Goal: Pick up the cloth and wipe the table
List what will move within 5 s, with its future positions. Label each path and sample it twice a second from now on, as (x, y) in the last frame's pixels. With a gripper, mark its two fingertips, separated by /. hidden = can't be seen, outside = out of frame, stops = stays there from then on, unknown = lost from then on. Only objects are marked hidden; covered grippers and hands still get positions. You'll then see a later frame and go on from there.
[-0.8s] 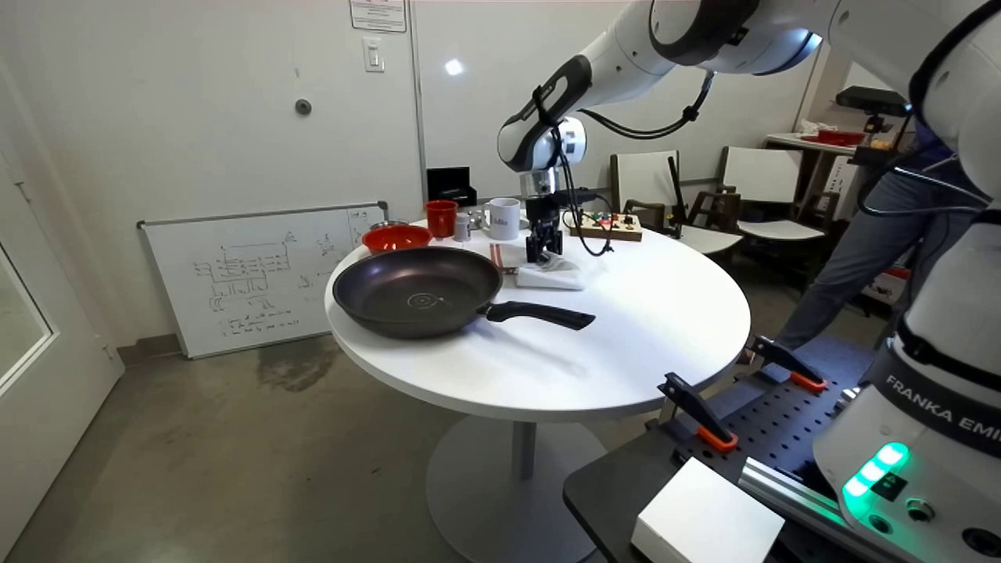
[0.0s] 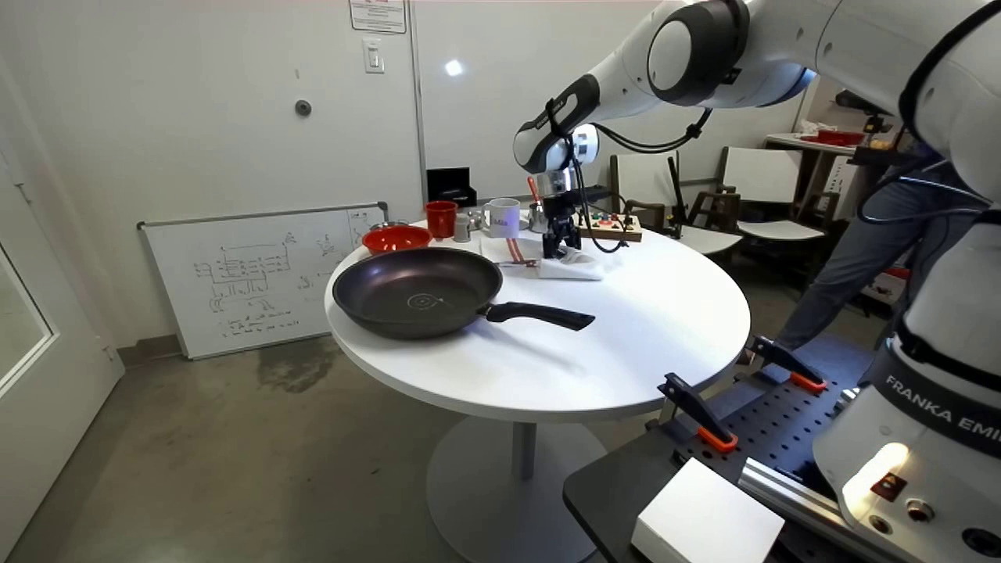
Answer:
white cloth with red stripes: (544, 258) (556, 256) (569, 254) (583, 252) (587, 247) (587, 233) (600, 214) (607, 210) (607, 205) (603, 211) (599, 226)
gripper: (568, 268)/(567, 268) (580, 261)/(579, 261) (595, 258)/(594, 258) (610, 254)/(610, 254) (611, 246)/(610, 246) (591, 217)/(591, 217) (600, 195)/(599, 195) (611, 189)/(611, 189) (608, 183)/(607, 183) (603, 189)/(603, 189) (601, 204)/(601, 203)

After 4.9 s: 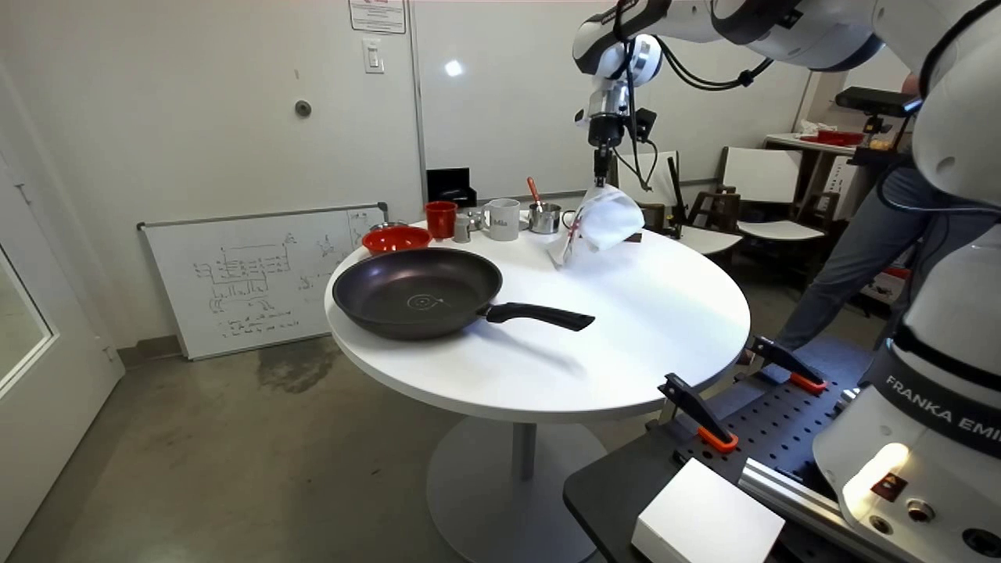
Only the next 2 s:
white cloth with red stripes: (599, 222) (599, 238) (599, 255) stops

